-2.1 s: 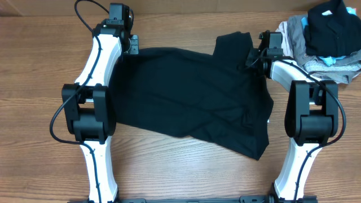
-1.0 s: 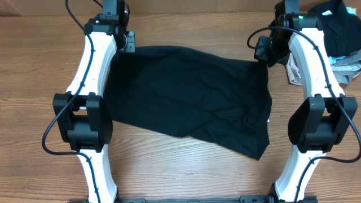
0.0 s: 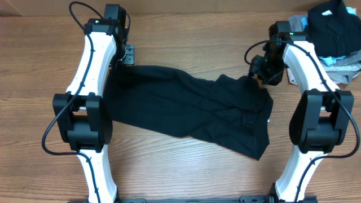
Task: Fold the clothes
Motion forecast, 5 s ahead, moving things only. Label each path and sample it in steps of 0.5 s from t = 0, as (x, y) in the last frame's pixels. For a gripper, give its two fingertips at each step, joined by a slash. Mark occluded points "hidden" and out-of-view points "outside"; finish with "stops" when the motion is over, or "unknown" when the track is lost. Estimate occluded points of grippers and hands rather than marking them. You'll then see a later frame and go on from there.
black T-shirt: (190, 107) (190, 107) (190, 107) (189, 103) (188, 96) (187, 90) (188, 98) (186, 103) stops
robot's left gripper: (121, 64)/(121, 64) (121, 64)/(121, 64) (121, 64)/(121, 64) (120, 59)/(120, 59) (117, 26)/(117, 26) (119, 31)/(119, 31) (119, 53)/(119, 53) (109, 55)/(109, 55) (108, 63)/(110, 63) (98, 66)/(111, 66) (101, 68)/(122, 67)
robot's right gripper: (249, 78)/(263, 82) (247, 77)/(261, 82) (246, 82)/(253, 84) (252, 75)/(252, 75) (266, 33)/(266, 33) (266, 41)/(266, 41) (272, 66)/(272, 66) (264, 102)/(264, 102) (263, 112)/(263, 112) (256, 110)/(266, 113) (257, 100)/(269, 104)

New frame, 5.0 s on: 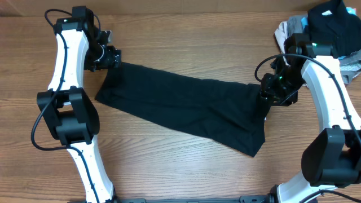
black T-shirt: (186, 105) (186, 105) (185, 105) (180, 105) (166, 105) (172, 103) (179, 104) (187, 106) (190, 106) stops
robot's left gripper: (101, 68)/(122, 67) (102, 82)/(122, 83) (107, 84)/(112, 84) (101, 92)/(101, 92) (84, 91)/(85, 91) (122, 72)/(122, 72) (162, 78)/(162, 78) (163, 89)/(177, 97) (161, 95)/(177, 104) (184, 106)/(198, 116) (173, 71)/(190, 81)
robot's right gripper: (257, 100)/(269, 104) (256, 98)/(269, 103) (256, 98)/(269, 103) (256, 98)/(269, 103) (256, 98)/(269, 103) (256, 98)/(269, 102) (256, 97)/(269, 102) (254, 97)/(270, 102) (245, 97)/(261, 103) (242, 104)/(257, 110) (234, 98)/(254, 105)

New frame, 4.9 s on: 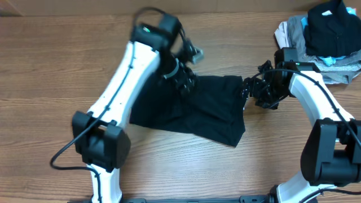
black T-shirt: (190, 106) (190, 106) (187, 106) (191, 105) (216, 103) (200, 102) (186, 100) (183, 97) (172, 95) (165, 98) (165, 98)
robot's left gripper: (179, 81)/(195, 91) (133, 66)/(155, 73) (127, 65)/(149, 72) (124, 64)/(147, 72) (116, 64)/(140, 70) (117, 58)/(141, 64) (115, 57)/(139, 63) stops
robot's right gripper: (237, 96)/(256, 104) (228, 110)/(247, 118) (215, 115)/(228, 121) (227, 119)/(228, 119) (252, 110)/(253, 110) (214, 104)/(214, 104) (196, 97)/(197, 97) (197, 84)/(198, 84) (168, 94)/(169, 94) (155, 109)/(171, 105) (188, 82)/(208, 85)

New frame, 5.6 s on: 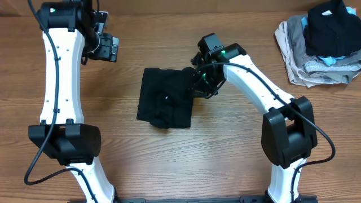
black T-shirt: (165, 98) (165, 97) (164, 95) (164, 95) (164, 95) (164, 95) (167, 95) (174, 96) (211, 85) (221, 82) (225, 80)
robot's left gripper: (89, 55)/(114, 56) (88, 55)/(113, 56) (88, 55)/(114, 56) (89, 53)/(115, 54) (86, 53)/(111, 54) (90, 56)/(113, 57) (96, 60)/(119, 60) (105, 69)/(125, 69) (111, 69)/(132, 69) stops
robot's right gripper: (187, 95)/(189, 96) (167, 73)/(167, 73) (144, 73)/(162, 74) (162, 81)/(180, 80) (145, 76)/(163, 72) (148, 78)/(170, 71) (159, 99)/(184, 94) (164, 107)/(188, 103) (208, 78)/(231, 81) (219, 76)/(243, 82) (191, 106)/(215, 106)

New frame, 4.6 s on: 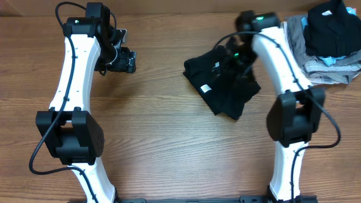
black T-shirt: (222, 82) (226, 80) (234, 76) (254, 66) (254, 66) (254, 66) (254, 66) (257, 65) (266, 66) (288, 25) (313, 14)
robot's right gripper: (210, 81)/(234, 85) (195, 108)/(218, 109) (228, 98)/(253, 101) (246, 81)/(268, 93) (245, 63)/(257, 86) (239, 72)/(244, 95) (243, 70)/(245, 87) (249, 84)/(250, 84) (278, 78)/(279, 79) (300, 24)/(300, 24) outside

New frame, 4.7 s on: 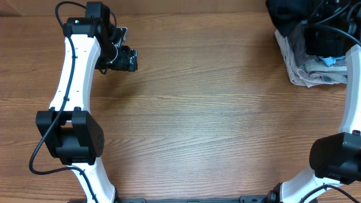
black T-shirt: (297, 11) (323, 16) (334, 21) (335, 24) (336, 25) (336, 25) (336, 25) (336, 25) (336, 25) hidden hidden
robot's left gripper: (112, 67)/(136, 67) (113, 65)/(136, 65) (113, 63)/(136, 63) (113, 63)/(136, 62) (112, 62)/(137, 61) (111, 56)/(138, 56) stops
robot's right gripper: (311, 7)/(312, 7) outside (345, 18)/(349, 21) (325, 38)/(341, 55) (327, 41)/(346, 58) (298, 27)/(322, 32) (209, 41)/(233, 35) (184, 59)/(209, 53) (202, 32)/(234, 23) (267, 38)/(311, 29) (263, 92)/(298, 85)

